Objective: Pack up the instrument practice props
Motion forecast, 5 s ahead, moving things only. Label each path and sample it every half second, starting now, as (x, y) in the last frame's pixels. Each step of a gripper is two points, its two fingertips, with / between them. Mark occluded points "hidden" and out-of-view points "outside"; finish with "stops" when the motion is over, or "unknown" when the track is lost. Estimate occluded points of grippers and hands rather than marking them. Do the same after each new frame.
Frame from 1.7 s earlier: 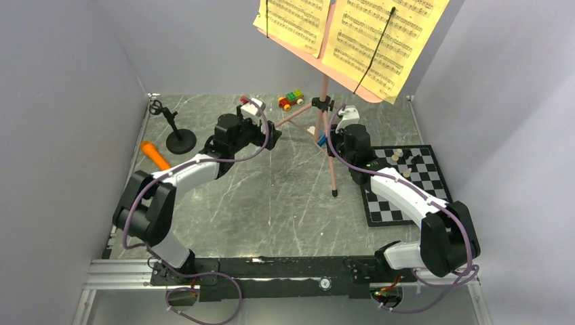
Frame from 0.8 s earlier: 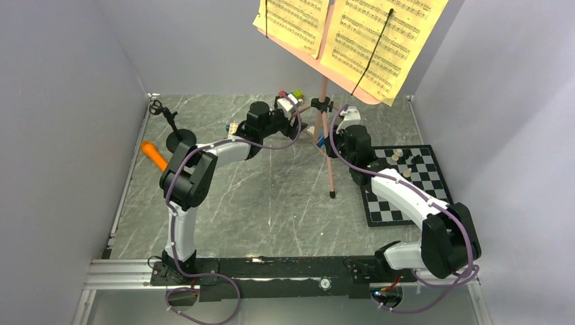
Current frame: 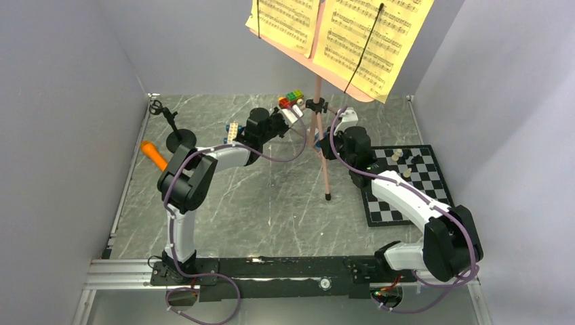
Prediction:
pink music stand: (326, 61) (304, 65) (280, 71) (260, 75) (257, 76) (258, 76) (253, 74) stops
yellow sheet music page: (369, 42) (357, 46) (340, 49) (323, 50) (319, 50) (320, 51) (314, 51) stops
yellow sheet music page: (285, 23) (256, 34) (225, 45) (201, 52) (197, 52) (197, 51) (195, 48) stops
robot's left gripper: (293, 114)/(294, 116) (275, 130)/(277, 132) (257, 150)/(259, 152) (244, 160)/(247, 162) (244, 160)/(246, 162) (243, 160)/(246, 161) (240, 157)/(243, 158) (235, 152)/(242, 155) (225, 151)/(245, 157) (236, 159)/(261, 173) (241, 111)/(269, 133)
robot's right gripper: (320, 142)/(323, 142) (312, 150)/(315, 150) (302, 159)/(305, 158) (289, 165)/(291, 164) (285, 176)/(297, 170) (286, 178)/(291, 175) (282, 178)/(287, 175) (279, 181)/(293, 175) (294, 173)/(315, 166) (347, 138)/(370, 139) (358, 115)/(382, 112)

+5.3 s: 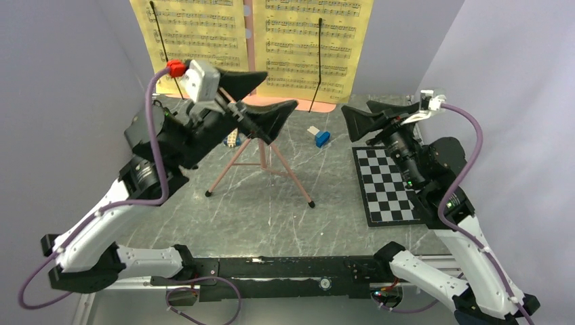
yellow sheet music page: (310, 50) (310, 50) (310, 50) (310, 50) (315, 50) (321, 50) (313, 51) (339, 54) (375, 63) (411, 75) (414, 99)
robot's left gripper: (267, 74)/(295, 100) (298, 66)/(321, 89) (304, 60)/(326, 82) (314, 60)/(332, 76) (320, 56)/(333, 67) (328, 61)/(332, 65) (328, 65)/(328, 65) (319, 67)/(319, 67) (310, 63)/(310, 63) (300, 62)/(310, 68) (275, 88)/(297, 104)
robot's right gripper: (344, 105)/(368, 101) (340, 90)/(362, 86) (342, 85)/(352, 82) (344, 84)/(345, 84) (346, 86)/(346, 86) (345, 87)/(345, 87) (345, 88)/(345, 88) (364, 97)/(364, 96) (380, 126)/(380, 125) (396, 153)/(396, 153) (418, 145)/(418, 145)

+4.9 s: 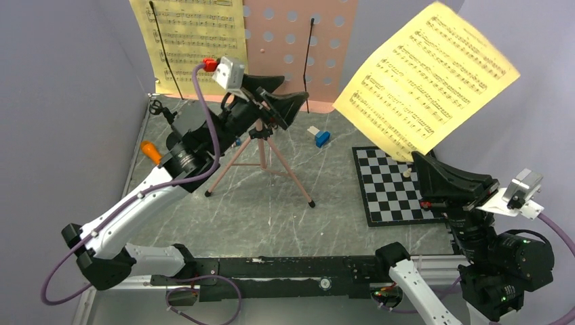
yellow sheet music page: (425, 83) (388, 139) (342, 141) (357, 111) (334, 129) (319, 144) stops
robot's left gripper: (284, 77)/(307, 92) (247, 121)/(266, 135) (224, 155)/(243, 161) (218, 158)/(240, 162) (227, 165)/(249, 169) (228, 166)/(250, 170) (225, 167)/(248, 171) (187, 144)/(215, 150) (122, 100)/(159, 103) (134, 64)/(172, 64) (156, 68)/(186, 69)
robot's right gripper: (415, 148)/(416, 147) (380, 140)/(380, 140) (345, 122)/(345, 122) (349, 89)/(349, 89) (333, 158)/(333, 158) (339, 159)/(344, 162) (337, 144)/(354, 151) (287, 191)/(304, 178) (241, 148)/(266, 129) (228, 98)/(260, 85) (229, 94)/(260, 86)

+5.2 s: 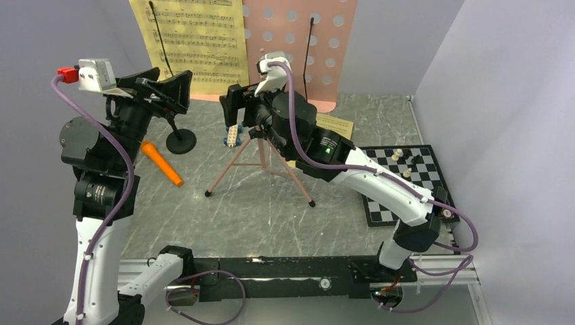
yellow sheet music page: (193, 47) (188, 46) (190, 48) (190, 48) (191, 48) (195, 49) (194, 50) (198, 50) (226, 48) (246, 98) (286, 137)
robot's left gripper: (158, 68)/(188, 70) (164, 71)/(193, 73) (167, 70)/(194, 74) (156, 64)/(183, 65) (151, 46)/(174, 46) (159, 40)/(167, 40) (163, 44)/(163, 44) (157, 55)/(157, 55) (159, 52)/(159, 52) (156, 52)/(167, 53) (133, 78)/(166, 82)
robot's right gripper: (223, 96)/(253, 88) (219, 90)/(247, 85) (222, 89)/(236, 86) (232, 88)/(233, 88) (233, 88)/(233, 88) (235, 90)/(235, 90) (237, 91)/(237, 91) (243, 93)/(243, 93) (264, 93)/(264, 93) (284, 156)/(284, 156) (305, 186)/(305, 186)

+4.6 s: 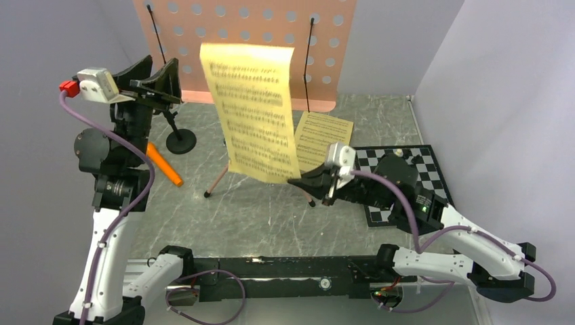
yellow sheet music page: (252, 113) (300, 147) (332, 158) (335, 129) (343, 118) (332, 127) (323, 130) (314, 135) (307, 145) stops
robot's left gripper: (149, 56)/(173, 58) (135, 91)/(167, 95) (155, 107)/(178, 107) (169, 137)/(190, 136) (178, 139)/(197, 136) (183, 143)/(202, 140) (189, 148)/(207, 144) (193, 149)/(211, 145) (198, 159)/(216, 154) (215, 163)/(231, 161) (217, 161)/(234, 161)
robot's right gripper: (288, 179)/(288, 179) (325, 176)/(325, 176) (367, 138)/(367, 138) (351, 93)/(351, 93) (343, 121)/(344, 121) (333, 137)/(334, 137) (317, 144)/(317, 144) (319, 154)/(319, 154) (327, 161)/(337, 170) (293, 167)/(307, 166) (284, 178)/(295, 174)

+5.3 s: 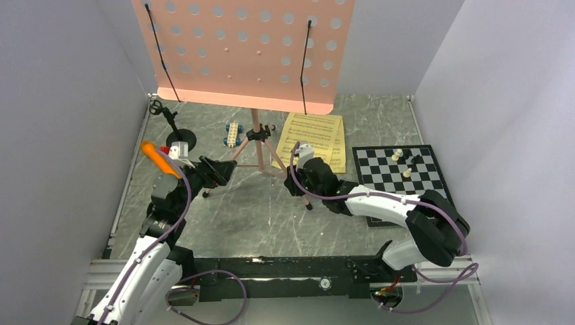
pink music stand: (247, 73) (237, 80) (227, 84) (223, 86) (223, 86) (223, 86) (223, 86) (222, 87) (223, 87) (225, 88) (220, 86)
robot's left gripper: (218, 161)/(235, 161) (214, 153)/(233, 156) (225, 147)/(244, 156) (224, 126)/(247, 134) (225, 109)/(242, 114) (235, 109)/(240, 111) stops
robot's right gripper: (284, 183)/(290, 180) (274, 197)/(278, 195) (264, 201)/(268, 199) (259, 210)/(266, 205) (266, 196)/(282, 187) (270, 151)/(281, 149) (253, 142)/(257, 140) (247, 144)/(248, 144) (248, 145)/(248, 144) (251, 147)/(251, 147) (258, 170)/(258, 170)

